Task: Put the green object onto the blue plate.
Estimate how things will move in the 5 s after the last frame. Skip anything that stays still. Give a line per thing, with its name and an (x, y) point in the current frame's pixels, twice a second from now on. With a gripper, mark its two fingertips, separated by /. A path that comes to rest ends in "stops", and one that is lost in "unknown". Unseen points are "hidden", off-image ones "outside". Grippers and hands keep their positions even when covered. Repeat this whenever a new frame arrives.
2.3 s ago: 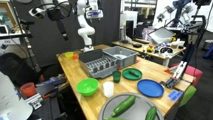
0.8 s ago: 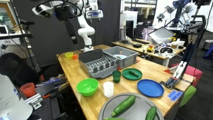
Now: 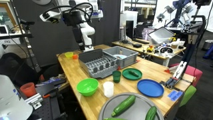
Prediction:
gripper: (84, 49)/(83, 46) (87, 56)/(86, 51) (96, 75)/(92, 68) (98, 76)/(93, 70) (104, 83)/(98, 77) (119, 90)/(111, 83) (121, 91)/(112, 83) (121, 91)/(112, 83) (126, 100)/(116, 91) (130, 107)/(119, 98) (129, 108)/(119, 100)

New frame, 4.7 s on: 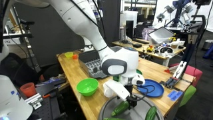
green cucumber: (124, 105) (124, 105) (123, 106) (123, 107) (126, 102) (130, 94) (132, 89) (133, 88) (137, 85) (141, 83) (143, 82)
gripper: (130, 108)/(119, 99) (129, 108)/(121, 101) (128, 107)/(123, 103) (128, 108)/(123, 104) (132, 105)/(127, 101) (138, 95)/(133, 91) (139, 90)/(134, 86) (139, 91)/(134, 87) (142, 88)/(136, 84) (148, 82)/(143, 79) (150, 82)/(144, 79)

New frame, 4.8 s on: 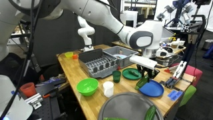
green cucumber: (143, 82) (143, 81) (144, 80) (148, 79) (149, 81) (147, 84) (148, 87) (152, 90) (148, 89) stops
gripper: (149, 82)/(143, 80) (150, 82)/(144, 79) (151, 80)/(145, 78) (153, 79)/(147, 77) (155, 81)/(150, 80) (151, 84)/(145, 83) (151, 85)/(143, 82) (155, 82)/(143, 79) (160, 76)/(147, 73) (161, 74)/(148, 71) (162, 74)/(148, 71)

